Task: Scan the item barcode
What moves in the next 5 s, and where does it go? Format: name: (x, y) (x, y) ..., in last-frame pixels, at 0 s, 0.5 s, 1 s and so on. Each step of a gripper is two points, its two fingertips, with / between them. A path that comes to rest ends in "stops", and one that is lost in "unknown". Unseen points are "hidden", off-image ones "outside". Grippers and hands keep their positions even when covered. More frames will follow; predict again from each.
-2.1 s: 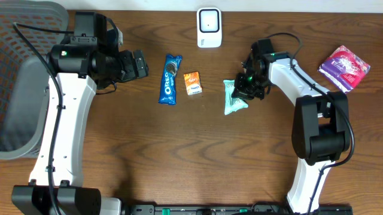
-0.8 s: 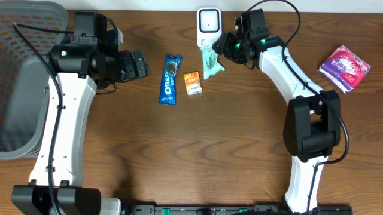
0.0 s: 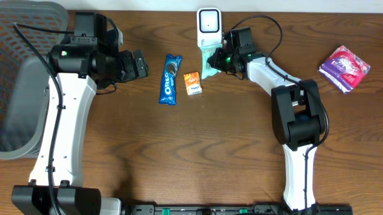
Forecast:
mint green wipes packet: (211, 62) (209, 51) (209, 28) (226, 24) (258, 31) (285, 46) (312, 62) (315, 64) stops
right gripper: (209, 63)/(208, 59) (206, 51)/(206, 48) (206, 29)/(206, 26) (223, 25)/(223, 22) (257, 32)/(257, 29) (288, 47)/(288, 44) (318, 63)/(318, 59) (280, 64)/(278, 59) (229, 64)/(226, 57) (198, 79)/(194, 71) (192, 83)/(190, 77)

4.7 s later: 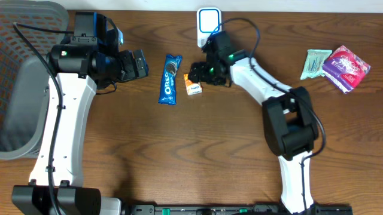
mint green wipes packet: (315, 64) (315, 64) (315, 64) (315, 64) (315, 64) (315, 64) (315, 64) (315, 64) (315, 64) (329, 77) (329, 78)
small orange tissue pack: (193, 83) (192, 85) (191, 86) (193, 85) (204, 76) (213, 23) hidden hidden hidden hidden (341, 76)
pink and purple package: (345, 69) (345, 69) (345, 69) (345, 69) (345, 69) (345, 69) (345, 69) (345, 69) (346, 69) (360, 71) (361, 71)
right gripper: (192, 82)/(190, 75) (192, 84)/(190, 79) (192, 85)/(190, 82) (194, 83)/(193, 81) (204, 75)/(203, 72) (212, 26)/(213, 21) (203, 29)/(208, 25) (227, 29)/(233, 26) (303, 47)/(309, 45) (326, 66)/(333, 64) (318, 58)/(322, 49)

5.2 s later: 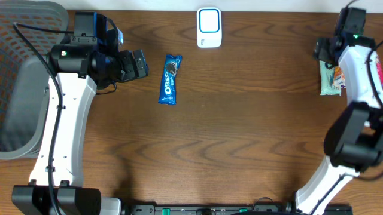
blue Oreo pack: (170, 79) (170, 79) (170, 79) (172, 78) (176, 75) (180, 72) (182, 53) (197, 76) (202, 103) stops
right gripper: (315, 56)/(318, 43) (249, 46)/(245, 37) (183, 69)/(183, 60) (169, 77)/(176, 66) (173, 73)/(178, 65) (178, 68)/(180, 64) (179, 45)/(180, 42) (196, 66)/(203, 58) (195, 87)/(209, 88) (197, 90)/(209, 92) (199, 92)/(208, 93)

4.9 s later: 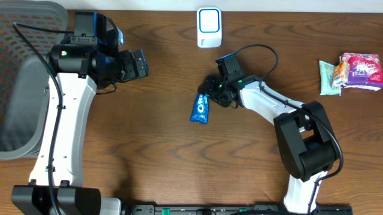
blue Oreo pack: (202, 103) (200, 87) (201, 43) (203, 18) (206, 21) (240, 21) (319, 38) (327, 55) (314, 71) (309, 73) (306, 72)
right gripper: (199, 92)/(209, 94) (200, 84)/(203, 82) (198, 44)/(199, 38) (206, 16)/(204, 8) (206, 19)/(205, 14) (243, 15)/(242, 11) (317, 35)/(316, 31) (335, 48)/(337, 40) (337, 57)/(343, 46) (331, 79)/(336, 63) (322, 104)/(325, 83)

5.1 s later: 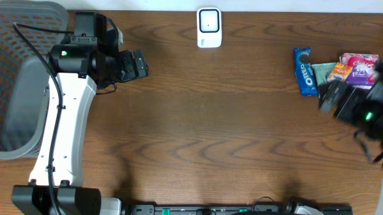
right gripper: (321, 109)/(323, 87) (300, 156)/(297, 137) (300, 155)/(297, 137) (286, 143)/(292, 127) (263, 128)/(297, 123) (262, 128)/(297, 120) (265, 126)/(300, 118) (273, 123)/(308, 120) stops

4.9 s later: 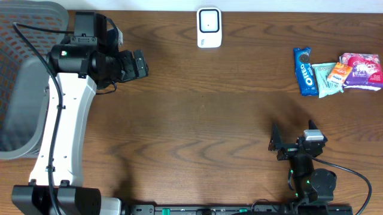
left gripper: (117, 67)/(147, 68) (117, 67)/(147, 68) (113, 66)/(143, 67) (108, 87)/(139, 89) (107, 114)/(139, 116) (107, 115)/(139, 117) (107, 117)/(139, 119) (100, 120)/(133, 120) stops

